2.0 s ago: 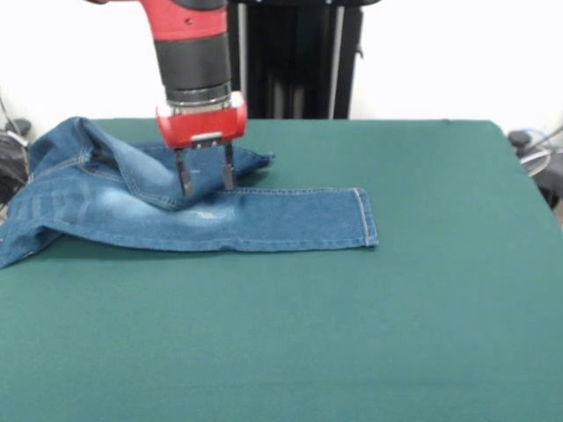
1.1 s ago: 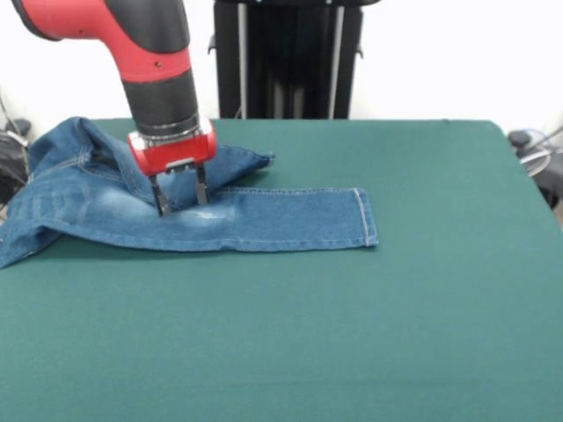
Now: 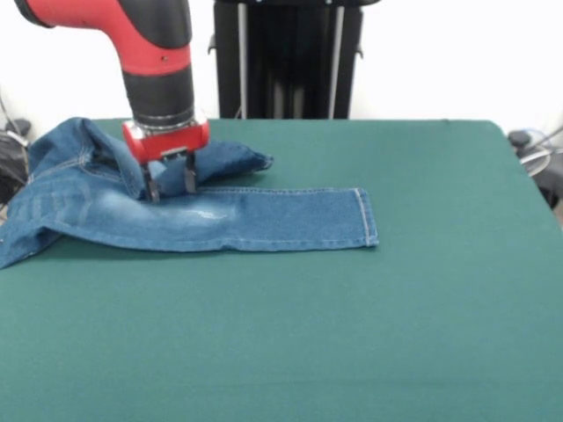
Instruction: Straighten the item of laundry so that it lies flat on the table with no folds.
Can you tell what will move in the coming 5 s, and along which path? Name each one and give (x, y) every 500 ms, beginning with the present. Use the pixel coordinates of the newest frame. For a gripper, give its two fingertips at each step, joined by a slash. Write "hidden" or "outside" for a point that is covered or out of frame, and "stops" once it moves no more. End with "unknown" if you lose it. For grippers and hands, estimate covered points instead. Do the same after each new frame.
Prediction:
robot gripper: (154, 201)/(192, 193) (139, 177)/(176, 168) (134, 143)/(171, 136) (140, 134)/(174, 126) (156, 136)/(188, 127) (159, 136)/(191, 127) (159, 136)/(192, 127) (167, 134)/(180, 129) (167, 134)/(180, 129) (172, 133)/(185, 129) (196, 129)/(209, 125)

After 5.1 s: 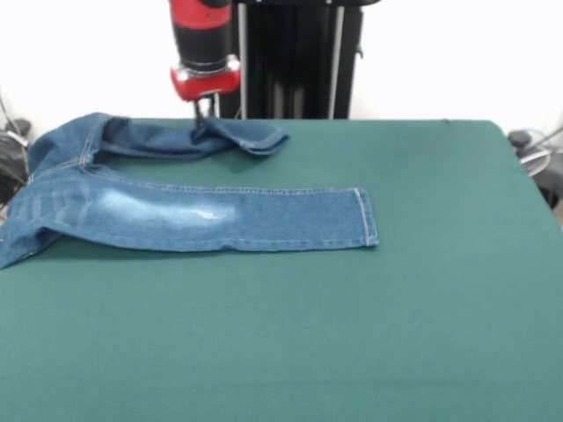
blue denim jeans: (161, 191) (165, 190) (167, 188) (171, 182) (186, 172) (214, 161) (231, 158) (237, 157) (241, 158) stops
robot gripper: (201, 128)/(214, 125) (261, 110)/(276, 108) (281, 105)/(297, 105) (305, 87)/(321, 87) (339, 59)/(355, 59) (375, 39)/(391, 37) (390, 36)/(406, 34) (392, 36)/(407, 33) (386, 35)/(409, 33) (385, 35)/(406, 35) (388, 37)/(397, 37)

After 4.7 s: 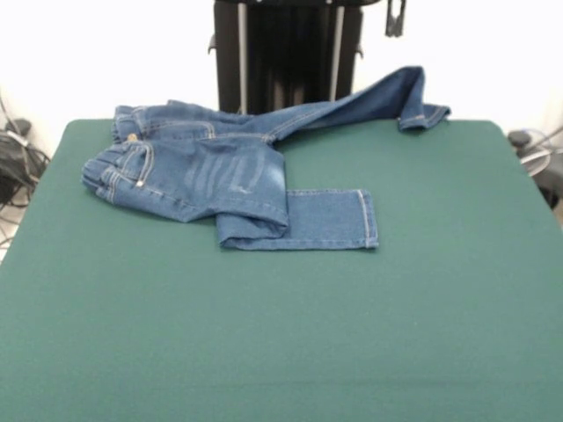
robot gripper: (390, 36)/(398, 36) (387, 38)/(396, 38) (378, 52)/(386, 51) (351, 81)/(359, 80) (317, 118)/(326, 117) (304, 143)/(314, 141) (320, 168)/(331, 166) (352, 191)/(364, 188) (372, 207)/(384, 203) (370, 221)/(400, 208) (368, 227)/(405, 210)

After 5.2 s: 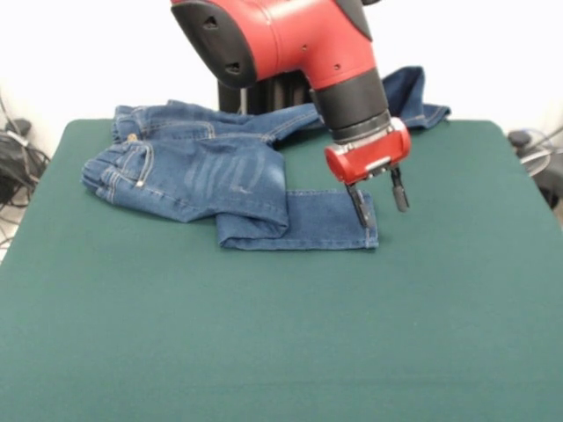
robot gripper: (367, 227)/(404, 210) (355, 222)/(393, 207) (305, 186)/(343, 181) (366, 191)/(391, 185) (321, 200)/(351, 193) (285, 211)/(318, 205) (231, 218)/(266, 213) (238, 229)/(269, 221) (238, 229)/(269, 221) (242, 196)/(277, 194) (242, 169)/(280, 167)

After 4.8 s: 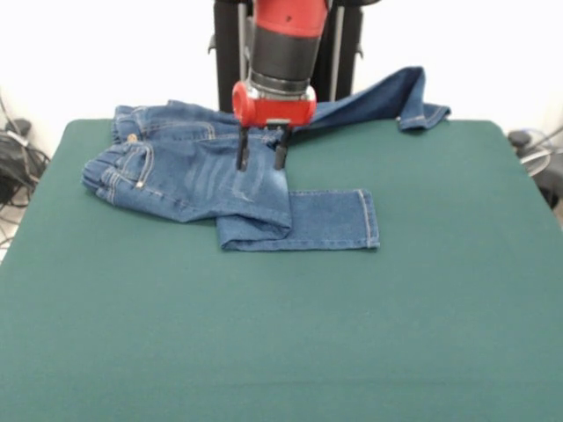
robot gripper: (241, 171)/(279, 169) (244, 166)/(281, 164) (253, 170)/(289, 166) (274, 181)/(308, 174) (307, 182)/(339, 174) (326, 170)/(360, 162) (330, 172)/(366, 162) (334, 185)/(370, 173) (341, 192)/(377, 179) (344, 201)/(381, 189) (345, 219)/(377, 209)

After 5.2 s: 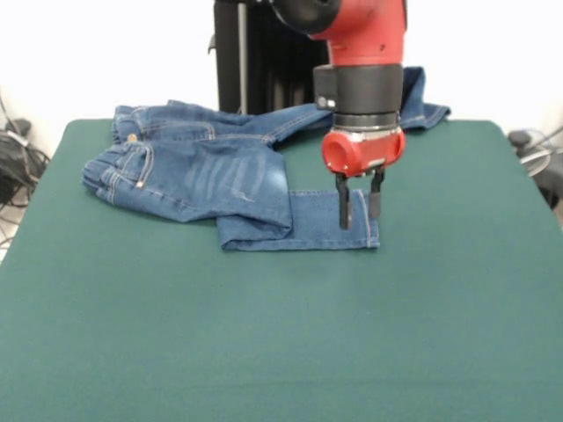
blue denim jeans: (244, 161) (243, 161) (241, 160) (239, 158) (239, 158) (238, 157) (238, 154) (238, 144) (223, 138) (256, 110) (280, 98)
robot gripper: (346, 229)/(374, 218) (321, 237)/(350, 228) (252, 225)/(288, 222) (241, 221)/(279, 220) (239, 220)/(277, 219) (234, 214)/(270, 213) (244, 203)/(263, 201) (249, 179)/(267, 176) (263, 135)/(279, 132) (299, 85)/(314, 82) (318, 70)/(333, 67)

